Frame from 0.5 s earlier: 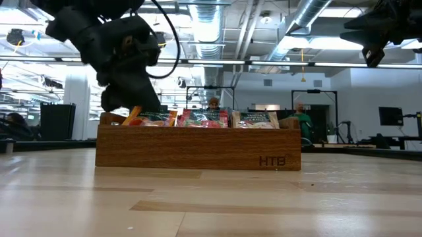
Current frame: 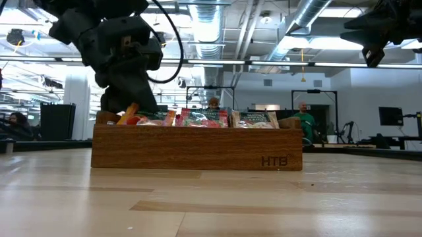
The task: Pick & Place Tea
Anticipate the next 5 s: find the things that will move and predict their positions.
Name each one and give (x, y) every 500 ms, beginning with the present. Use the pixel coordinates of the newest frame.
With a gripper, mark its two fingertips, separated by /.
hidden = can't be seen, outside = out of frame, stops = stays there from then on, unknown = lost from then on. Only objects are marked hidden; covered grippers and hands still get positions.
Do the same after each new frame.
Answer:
robot's left gripper: (153, 123)/(156, 113) (151, 119)/(154, 110) (161, 111)/(164, 102) (141, 73)/(145, 66) (106, 56)/(108, 46) (95, 86)/(96, 76) (111, 87)/(113, 80) (106, 77)/(108, 69) (106, 78)/(106, 70) (106, 80)/(108, 74) (107, 68)/(104, 58)
robot's right gripper: (343, 29)/(339, 37) (343, 29)/(339, 37) (343, 28)/(340, 36) (344, 27)/(340, 35) (357, 22)/(351, 31) (351, 17)/(344, 26) (339, 33)/(336, 41) (350, 20)/(343, 28) (340, 44)/(334, 52) (328, 69)/(325, 74) (332, 56)/(328, 61)

